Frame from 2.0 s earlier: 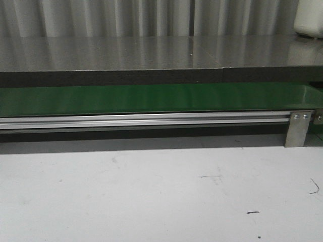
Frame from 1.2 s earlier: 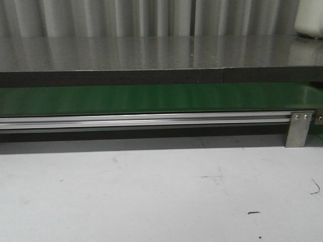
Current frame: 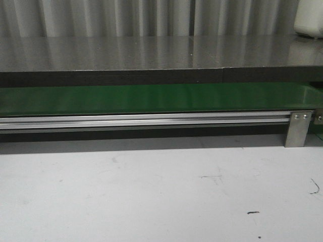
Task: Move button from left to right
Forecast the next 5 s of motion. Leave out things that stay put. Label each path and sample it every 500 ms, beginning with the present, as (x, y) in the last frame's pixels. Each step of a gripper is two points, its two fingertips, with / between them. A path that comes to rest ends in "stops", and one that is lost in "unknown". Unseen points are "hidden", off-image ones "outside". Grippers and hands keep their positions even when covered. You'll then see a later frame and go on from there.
black push button with orange cap: hidden (0, 93) (13, 94) (34, 93) (57, 93) (80, 92) (102, 92) (125, 91) (149, 91) (170, 90) (192, 90)

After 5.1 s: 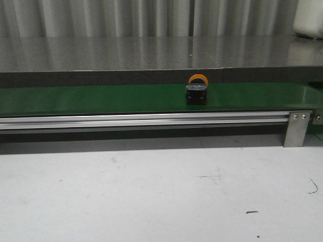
black push button with orange cap: (197, 90) (220, 89) (241, 88) (263, 86) (280, 82) (298, 77) hidden hidden hidden hidden hidden
black robot gripper: outside outside outside (312, 40)/(322, 39) (301, 57)/(318, 55) (291, 74)/(314, 71) outside outside outside outside outside

